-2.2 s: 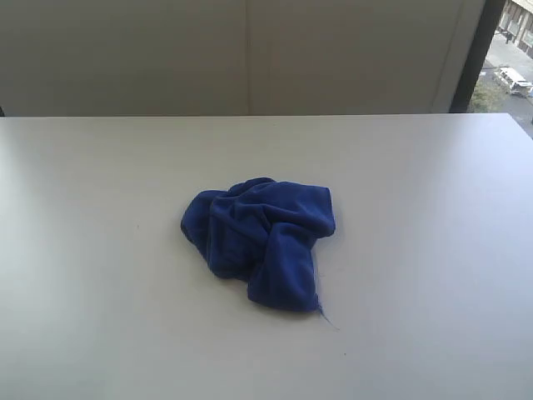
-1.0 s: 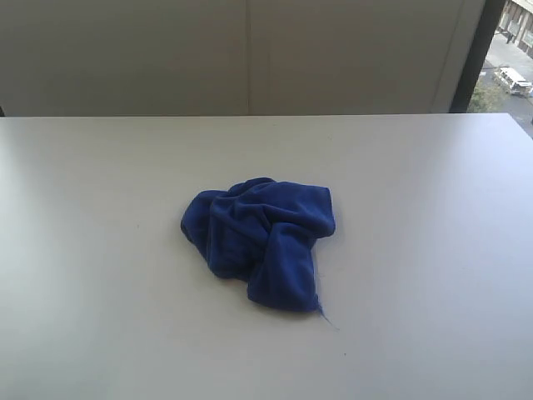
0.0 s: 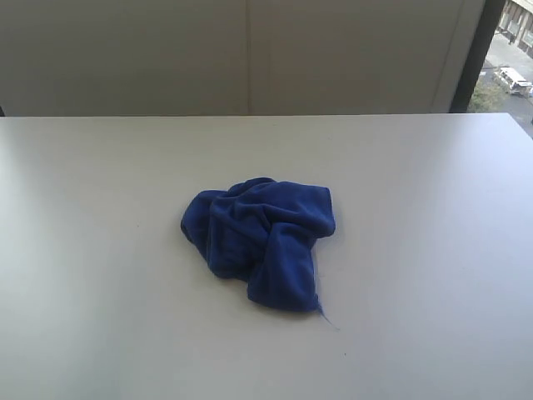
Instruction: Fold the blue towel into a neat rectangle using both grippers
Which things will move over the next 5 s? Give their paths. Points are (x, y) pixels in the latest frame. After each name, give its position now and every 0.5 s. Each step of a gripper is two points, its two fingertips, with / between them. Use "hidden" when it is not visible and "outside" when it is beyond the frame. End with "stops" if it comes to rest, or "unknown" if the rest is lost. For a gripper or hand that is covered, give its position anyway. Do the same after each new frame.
blue towel: (261, 237) (261, 237) (261, 237) (261, 237) (261, 237) (261, 237) (265, 220) (225, 192) (183, 170) (173, 164) (174, 164)
robot's left gripper: outside outside (220, 279)/(222, 281) (307, 284)/(321, 329) (298, 282)/(313, 325) (305, 298)/(306, 302) (319, 191)/(321, 195) (190, 38)/(193, 41) outside stops

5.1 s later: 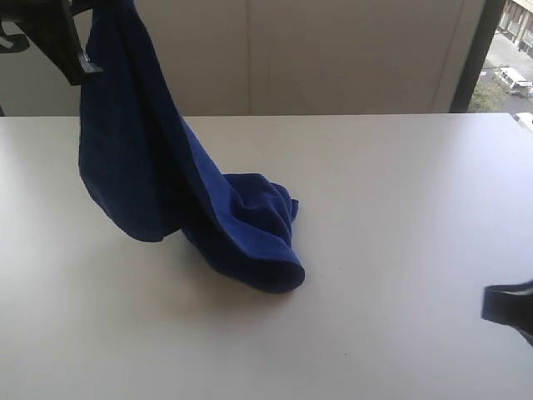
blue towel: (174, 164) (175, 168) (175, 168) (175, 164) (204, 139) (276, 114) (252, 187) (222, 243) (217, 257) stops
robot's left gripper: outside outside/(117, 4) outside/(117, 4) outside/(117, 4) outside outside outside/(3, 130) (38, 192)/(41, 194) (12, 191)/(34, 205) (47, 110)/(75, 116) (183, 178)/(185, 179)
robot's right gripper: (495, 305)/(495, 305) (355, 261)/(367, 239) (288, 285)/(304, 253) (293, 274)/(301, 258) (363, 144)/(364, 144) outside (483, 38)/(485, 38) (382, 167)/(383, 167) (336, 158)/(358, 143) (399, 127)/(432, 107) (409, 102)/(409, 102)

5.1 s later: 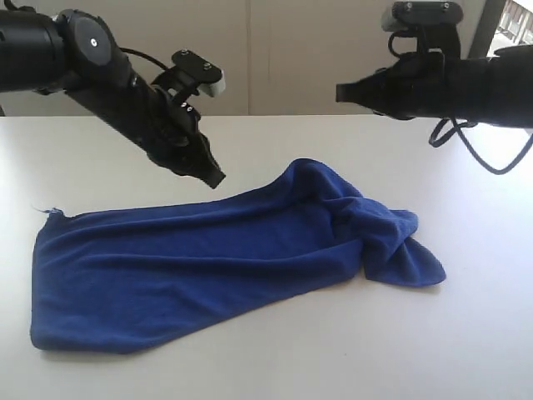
blue towel: (217, 260) (217, 260) (183, 267) (170, 273) (162, 277) (165, 275) (184, 261) (193, 256) stops
robot's left gripper: (208, 173)/(210, 175) (297, 235)/(298, 236) (195, 270)/(196, 272) (154, 279)/(155, 281) (158, 275)/(159, 278) (161, 274)/(162, 276) (166, 277)/(168, 279) (166, 277)/(168, 279) (184, 261)/(194, 273) (145, 139)/(148, 141) (40, 171)/(43, 171)
robot's right gripper: (367, 96)/(367, 96) (429, 209)/(429, 209) (410, 192)/(410, 192) (330, 228)/(354, 228) (325, 251)/(339, 252) (350, 228)/(350, 227) (378, 143)/(379, 142) (364, 153)/(377, 145) (365, 128)/(404, 105) (385, 174)/(387, 173) (391, 256)/(391, 256)

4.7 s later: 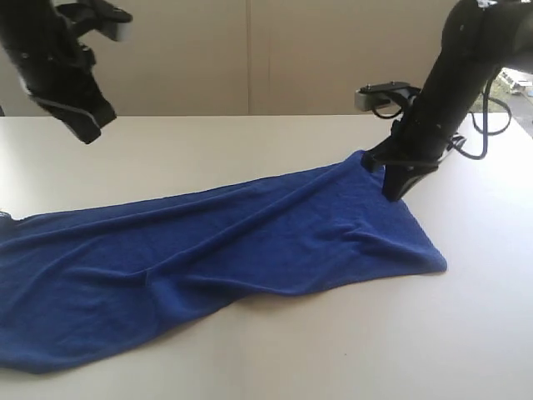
blue towel: (193, 256) (193, 256) (222, 264) (247, 271) (254, 275) (254, 275) (278, 270) (293, 266) stops
robot's left gripper: (91, 136)/(94, 137) (47, 185)/(49, 186) (50, 185)/(52, 185) (50, 185)/(53, 185) (53, 191)/(55, 192) (71, 191)/(74, 192) (72, 194)/(74, 194) (69, 192)/(71, 193) outside/(2, 90) outside (72, 230)/(74, 230)
robot's right gripper: (387, 197)/(387, 197) (399, 267)/(399, 267) (447, 289)/(447, 289) (493, 327)/(493, 327) (460, 224)/(460, 224) (422, 218)/(422, 218) (466, 217)/(466, 217) (462, 161)/(462, 161) (257, 148)/(257, 148) (158, 252)/(159, 252) (135, 286)/(151, 261)

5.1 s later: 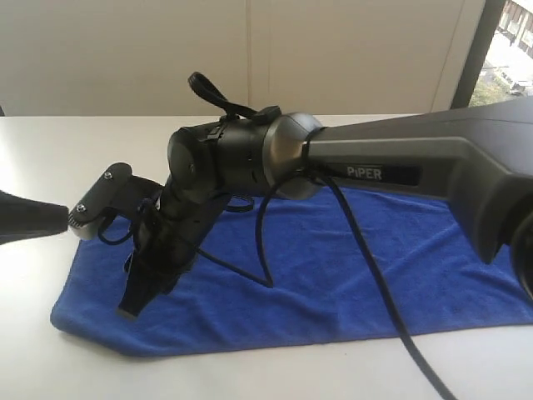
blue towel: (293, 265) (293, 265) (293, 265) (293, 264) (303, 262) (310, 260) stops
robot's left gripper: (65, 223)/(67, 222) (15, 248)/(17, 246) outside (1, 277)/(4, 275) (15, 290)/(17, 288) (7, 285)/(15, 277) (20, 263)/(41, 257) (74, 248)/(81, 247) (117, 272)/(124, 260) (113, 266)/(123, 260) (124, 263)/(143, 261)
robot's right gripper: (137, 290)/(153, 265) (105, 320)/(121, 293) (87, 350)/(102, 322) (98, 341)/(100, 337) (143, 284)/(144, 283) (155, 287)/(170, 274) (161, 242)/(187, 218) (273, 194)/(297, 184) (290, 189)/(313, 181) (290, 189)/(313, 181) (290, 204)/(313, 197)

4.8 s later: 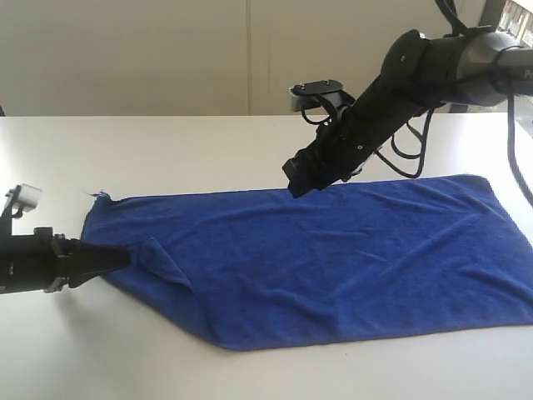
blue towel: (310, 260) (310, 260) (310, 260) (309, 260) (306, 262) (296, 266) (292, 268) (291, 268) (289, 268) (286, 267) (283, 266)
robot's left gripper: (125, 262)/(136, 258) (132, 242)/(150, 239) (150, 246)/(166, 241) (161, 250)/(163, 250) (110, 294)/(112, 293) (78, 336)/(80, 335) (26, 359)/(59, 355) (102, 218)/(104, 217) (115, 218)/(117, 218) (107, 210)/(109, 211) (96, 198)/(99, 198)
robot's right gripper: (290, 194)/(313, 186) (291, 204)/(312, 198) (292, 203)/(311, 197) (292, 202)/(311, 197) (297, 204)/(316, 197) (297, 202)/(316, 195) (297, 204)/(316, 197) (370, 198)/(374, 196) (438, 169)/(438, 169) (445, 161)/(446, 161) (448, 163)/(448, 163)

